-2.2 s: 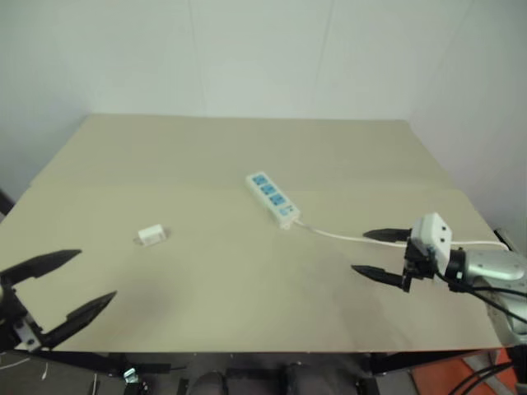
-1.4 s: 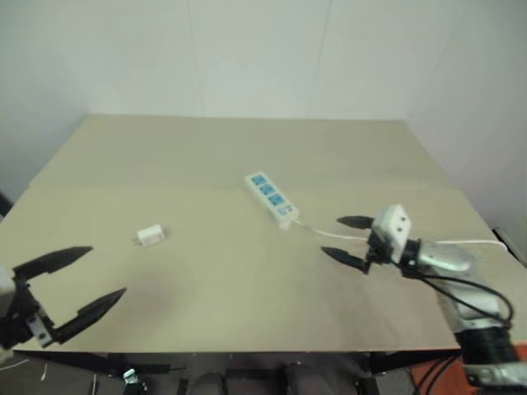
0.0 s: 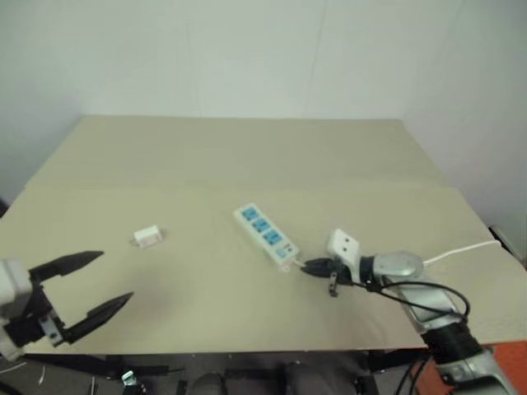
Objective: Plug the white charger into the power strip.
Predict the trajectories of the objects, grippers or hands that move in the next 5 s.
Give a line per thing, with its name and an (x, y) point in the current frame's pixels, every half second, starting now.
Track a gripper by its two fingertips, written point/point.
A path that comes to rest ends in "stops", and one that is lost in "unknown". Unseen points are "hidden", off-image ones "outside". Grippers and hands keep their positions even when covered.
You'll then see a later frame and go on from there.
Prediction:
white power strip with blue sockets: (266, 235) (265, 236) (265, 236) (265, 236) (260, 238) (255, 240) (249, 252) (251, 256) (251, 254) (249, 253) (247, 253)
left gripper: (105, 253)/(134, 292) (108, 250)/(136, 290) (109, 250)/(137, 290) (110, 250)/(137, 290) (111, 249)/(137, 290) (111, 249)/(137, 290) (117, 239)/(140, 284) (124, 239)/(142, 284) (132, 224)/(143, 266) (142, 200)/(144, 234) (148, 195)/(146, 223)
right gripper: (303, 263)/(300, 268) (299, 255)/(290, 265) (294, 244)/(278, 259) (288, 236)/(266, 254) (283, 237)/(262, 255) (278, 237)/(258, 257) (271, 242)/(261, 269) (273, 242)/(266, 270) (273, 239)/(266, 267) (270, 238)/(264, 266) (268, 238)/(263, 266)

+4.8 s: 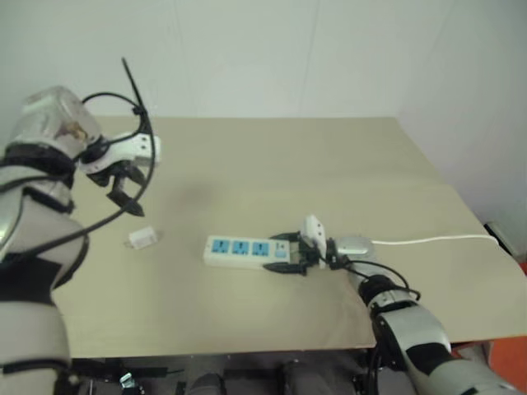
white charger: (142, 238) (142, 238) (142, 238) (149, 236) (152, 234) (179, 198) (221, 166) (236, 194) (252, 221) (263, 244) (263, 248)
left gripper: (148, 186)/(144, 216) (147, 207)/(149, 235) (142, 220)/(148, 245) (151, 224)/(156, 249) (156, 228)/(161, 240) (184, 188)/(191, 203) (226, 152)/(234, 168) (242, 181)/(249, 196) (258, 210)/(263, 225) (270, 234)/(274, 249) (270, 239)/(274, 254)

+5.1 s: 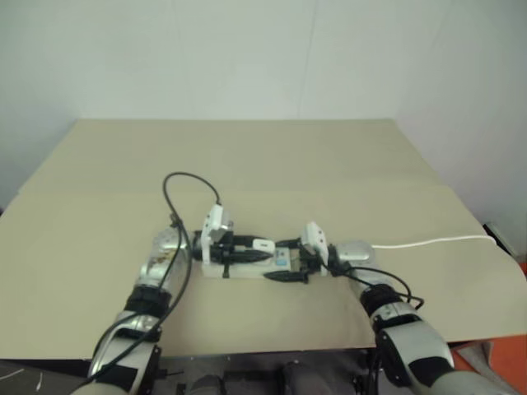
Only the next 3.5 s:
white charger: (263, 249) (264, 250) (263, 252) (259, 256) (256, 258) (259, 259) (262, 261) (264, 262)
left gripper: (270, 240)/(273, 255) (271, 241)/(274, 255) (270, 243)/(273, 257) (263, 247)/(268, 261) (253, 248)/(256, 267) (228, 237)/(229, 264) (207, 226)/(206, 261) (181, 222)/(182, 261)
right gripper: (270, 244)/(263, 275) (270, 244)/(263, 275) (269, 245)/(263, 275) (267, 247)/(260, 277) (266, 249)/(259, 279) (275, 247)/(271, 278) (286, 246)/(286, 278) (303, 240)/(304, 273)

